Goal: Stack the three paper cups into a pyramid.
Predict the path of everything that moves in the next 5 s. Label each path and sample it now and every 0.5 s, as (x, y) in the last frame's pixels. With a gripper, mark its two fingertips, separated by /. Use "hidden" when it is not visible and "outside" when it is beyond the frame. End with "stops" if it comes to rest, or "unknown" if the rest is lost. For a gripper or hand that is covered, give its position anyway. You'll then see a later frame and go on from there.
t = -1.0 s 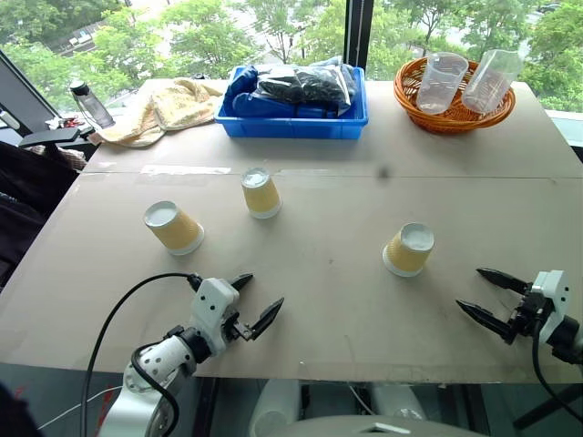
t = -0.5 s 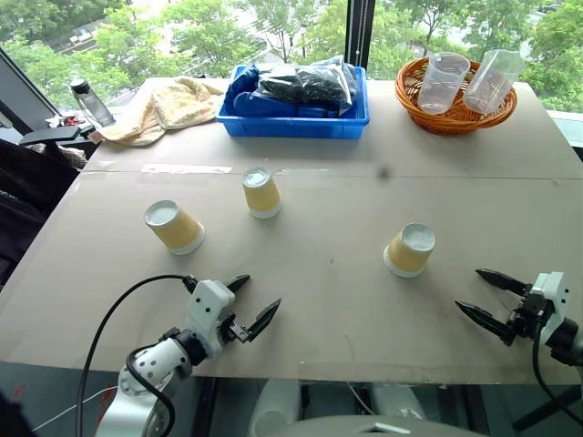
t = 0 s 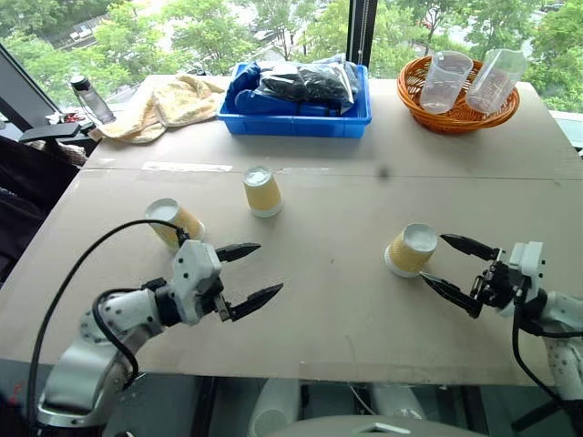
yellow paper cup: (410, 249) (410, 249) (407, 260) (403, 282) (408, 283) (413, 284) stops
yellow paper cup: (262, 192) (262, 192) (262, 192) (262, 192) (264, 191) (274, 191) (293, 208) (312, 224) (346, 263) (361, 271) (366, 275)
yellow paper cup: (175, 227) (175, 227) (175, 227) (175, 226) (179, 221) (184, 218) stops
left gripper: (261, 245)/(283, 284) (265, 234)/(282, 281) (267, 229)/(282, 279) (265, 227)/(280, 276) (250, 203)/(278, 234) (245, 184)/(283, 193) (273, 194)/(302, 207) (301, 204)/(321, 220) (342, 237)/(355, 265) (359, 246)/(370, 277) (348, 240)/(363, 273)
right gripper: (440, 235)/(419, 272) (430, 228)/(409, 261) (424, 237)/(404, 264) (419, 252)/(402, 290) (435, 233)/(423, 280) (447, 214)/(434, 258) (452, 211)/(438, 256) (458, 209)/(443, 254) (472, 225)/(459, 273) (481, 246)/(470, 296) (484, 252)/(474, 303)

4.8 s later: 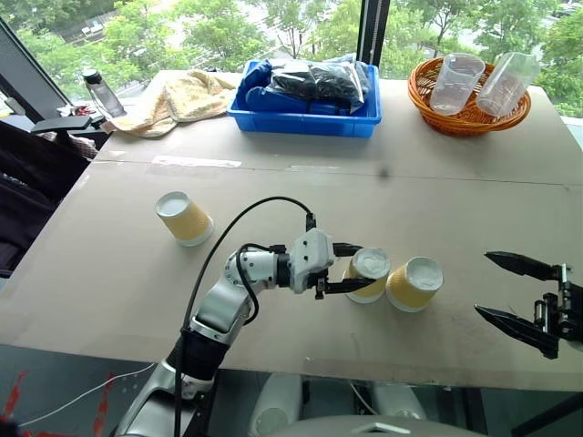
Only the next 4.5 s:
yellow paper cup: (184, 218) (184, 218) (184, 218) (184, 218) (186, 218) (249, 189) (349, 212) (407, 248) (415, 254) (412, 255)
left gripper: (367, 249)/(376, 280) (320, 228)/(342, 264) (229, 205)/(273, 226) (178, 213)/(227, 220) (159, 207)/(200, 202) (234, 164)/(265, 172) (355, 179)/(369, 209) (429, 217)/(429, 258) (438, 206)/(439, 260) (357, 125)/(379, 167)
right gripper: (484, 254)/(474, 306) (485, 248)/(475, 300) (480, 231)/(473, 283) (468, 222)/(466, 273) (459, 219)/(460, 271) (464, 217)/(463, 269) (480, 231)/(474, 280) (492, 244)/(479, 291) (495, 243)/(480, 291) (493, 238)/(479, 285)

